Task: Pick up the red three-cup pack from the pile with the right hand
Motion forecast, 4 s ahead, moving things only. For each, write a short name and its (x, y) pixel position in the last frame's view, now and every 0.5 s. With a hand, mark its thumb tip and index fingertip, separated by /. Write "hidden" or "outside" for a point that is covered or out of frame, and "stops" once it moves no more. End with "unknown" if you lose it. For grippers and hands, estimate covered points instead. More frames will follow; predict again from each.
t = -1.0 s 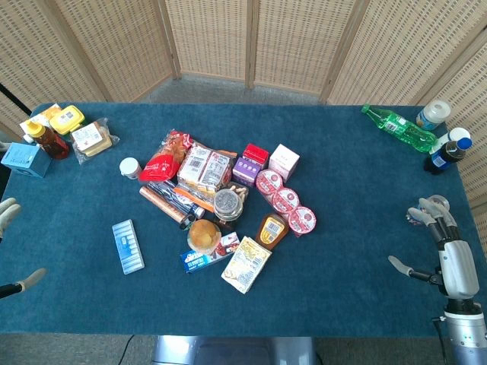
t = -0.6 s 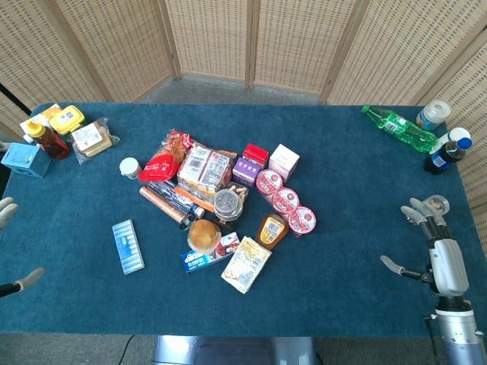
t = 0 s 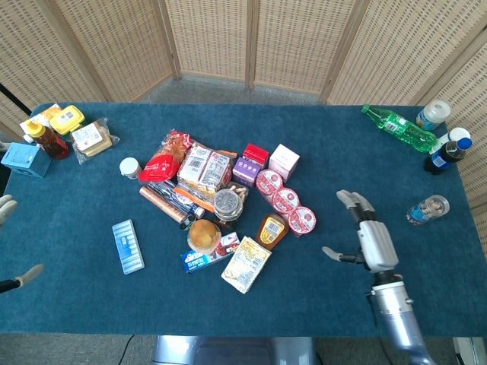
red three-cup pack: (285, 203) (285, 203) (285, 203) (285, 203) (285, 203) (285, 203) (284, 204) (299, 199) (312, 186)
left robot hand: (43, 266)/(17, 203) (45, 265)/(20, 202) (44, 262)/(20, 200) (46, 262)/(22, 199) (46, 261)/(23, 198) (47, 260)/(24, 198) (47, 260)/(25, 198) (50, 261)/(28, 199) (53, 262)/(32, 199)
right robot hand: (323, 249)/(337, 193) (302, 246)/(313, 192) (293, 241)/(303, 190) (289, 237)/(298, 188) (288, 235)/(297, 187) (288, 232)/(296, 185) (287, 231)/(295, 195) (304, 222)/(313, 198) (318, 212)/(329, 187)

